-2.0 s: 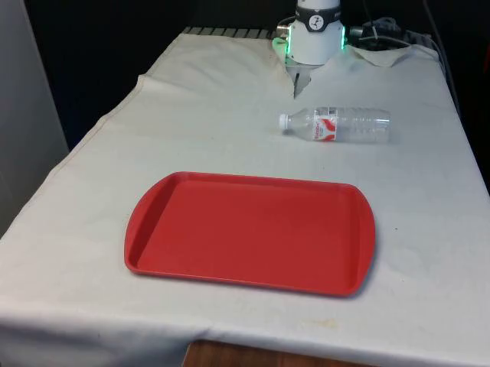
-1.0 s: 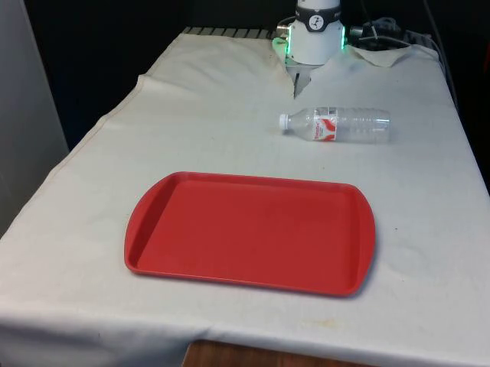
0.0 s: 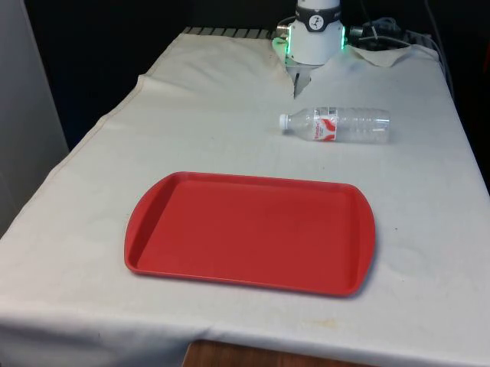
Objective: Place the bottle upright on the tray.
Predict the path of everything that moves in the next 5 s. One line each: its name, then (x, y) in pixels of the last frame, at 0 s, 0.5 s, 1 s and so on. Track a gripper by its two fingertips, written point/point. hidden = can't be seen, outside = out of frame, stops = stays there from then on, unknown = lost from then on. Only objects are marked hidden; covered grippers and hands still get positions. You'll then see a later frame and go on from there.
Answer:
black robot gripper: outside outside (325, 14)/(376, 15) (321, 34)/(372, 36) (318, 55)/(367, 57) (315, 75)/(363, 77) (311, 84)/(358, 88) (309, 89)/(353, 95) (309, 89)/(352, 96) stops

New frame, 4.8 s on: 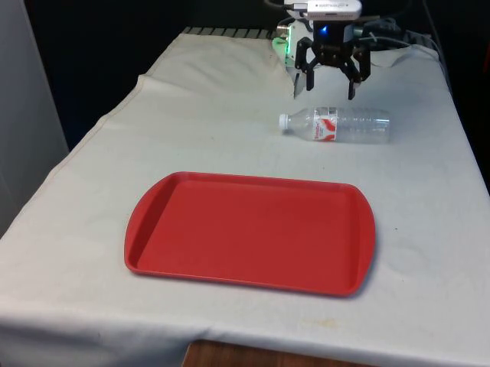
black robot gripper: (309, 89)/(351, 99) (310, 91)/(349, 102) (311, 91)/(347, 103) (312, 90)/(345, 104) (313, 90)/(343, 106) (315, 90)/(341, 107) (317, 90)/(339, 109) (318, 91)/(337, 111) (320, 93)/(335, 113) (324, 93)/(336, 113) (327, 94)/(337, 114)

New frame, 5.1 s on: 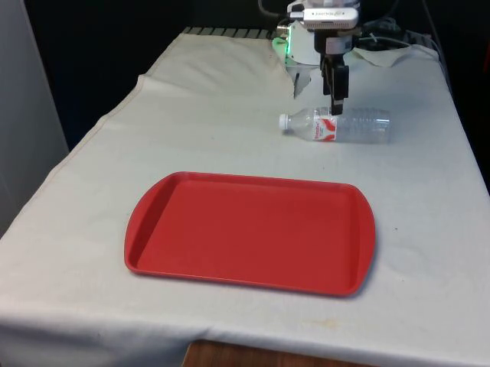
black robot gripper: (328, 94)/(337, 114) (329, 96)/(333, 116) (332, 99)/(333, 120) (332, 99)/(334, 120) (332, 98)/(334, 120) (332, 97)/(334, 119) (332, 100)/(335, 123) (327, 99)/(330, 122) (322, 100)/(325, 123) (317, 102)/(319, 125) (312, 102)/(315, 125)

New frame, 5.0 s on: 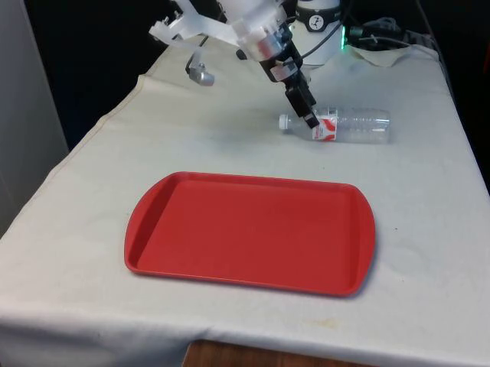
black robot gripper: (312, 102)/(315, 125) (312, 101)/(314, 123) (312, 102)/(313, 124) (312, 103)/(311, 126) (313, 104)/(310, 129) (313, 105)/(310, 130) (314, 105)/(310, 130) (314, 105)/(311, 130) (316, 106)/(313, 132) (320, 108)/(317, 133) (323, 109)/(320, 133)

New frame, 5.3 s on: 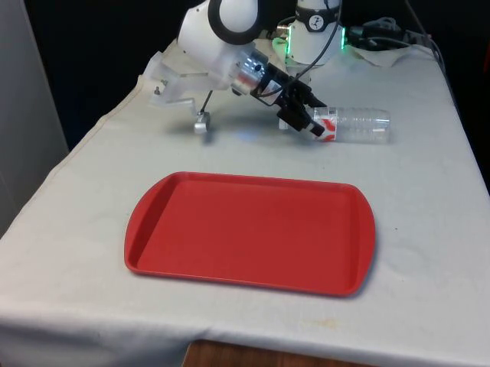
clear plastic bottle: (337, 125) (337, 125) (337, 125) (338, 121) (338, 115) (342, 98) (346, 83) (348, 70) (350, 60) (350, 60) (345, 62)
black robot gripper: (324, 109)/(321, 133) (322, 111)/(322, 135) (322, 111)/(322, 135) (325, 114)/(327, 128) (325, 109)/(328, 122) (328, 93)/(331, 107) (331, 78)/(334, 91) (333, 66)/(335, 78) (334, 56)/(336, 68) (335, 56)/(337, 69) (329, 58)/(332, 71)

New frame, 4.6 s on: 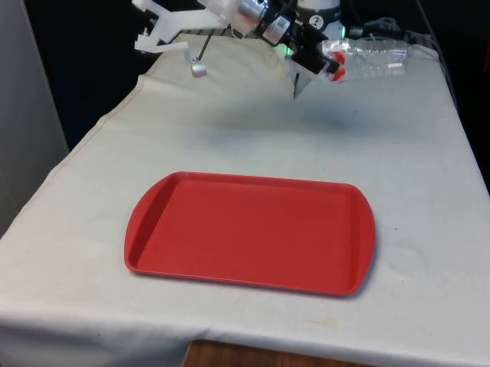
clear plastic bottle: (350, 60) (343, 63) (340, 58) (337, 46) (333, 41) (327, 37) (321, 38) (313, 38) (305, 37) (297, 36) (287, 38)
black robot gripper: (335, 57)/(337, 69) (328, 58)/(331, 71) (324, 54)/(327, 67) (323, 41)/(325, 54) (318, 36)/(320, 48) (312, 32)/(315, 45) (307, 31)/(308, 44) (300, 30)/(301, 42) (292, 27)/(293, 39) (285, 25)/(285, 37) (276, 25)/(276, 37)

